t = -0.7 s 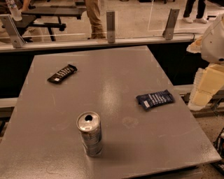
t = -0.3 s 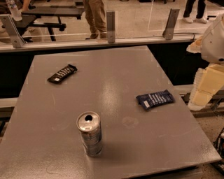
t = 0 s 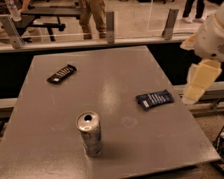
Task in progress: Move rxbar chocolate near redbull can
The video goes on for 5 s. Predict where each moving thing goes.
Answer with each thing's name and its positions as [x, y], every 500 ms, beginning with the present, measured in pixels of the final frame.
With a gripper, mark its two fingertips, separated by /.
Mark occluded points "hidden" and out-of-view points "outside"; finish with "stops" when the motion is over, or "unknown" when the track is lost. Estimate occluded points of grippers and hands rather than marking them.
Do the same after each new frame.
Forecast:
robot gripper: [188, 102]/[182, 46] [152, 80]/[146, 32] [128, 71]/[119, 29] [110, 69]/[97, 31] [95, 71]/[78, 39] [89, 75]/[70, 47] [85, 78]/[64, 52] [82, 80]/[60, 57] [80, 81]/[60, 63] [76, 80]/[64, 69] [77, 77]/[68, 69]

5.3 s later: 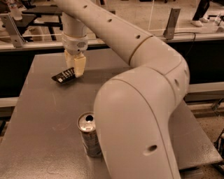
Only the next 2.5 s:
black chocolate rxbar: [67, 75] [76, 75] [83, 83] [86, 94] [89, 104] [91, 114]
robot gripper: [79, 76]/[70, 68] [89, 77]/[80, 68] [96, 85]/[87, 75] [101, 96]/[91, 85] [103, 107]/[93, 96] [106, 117]/[96, 106]

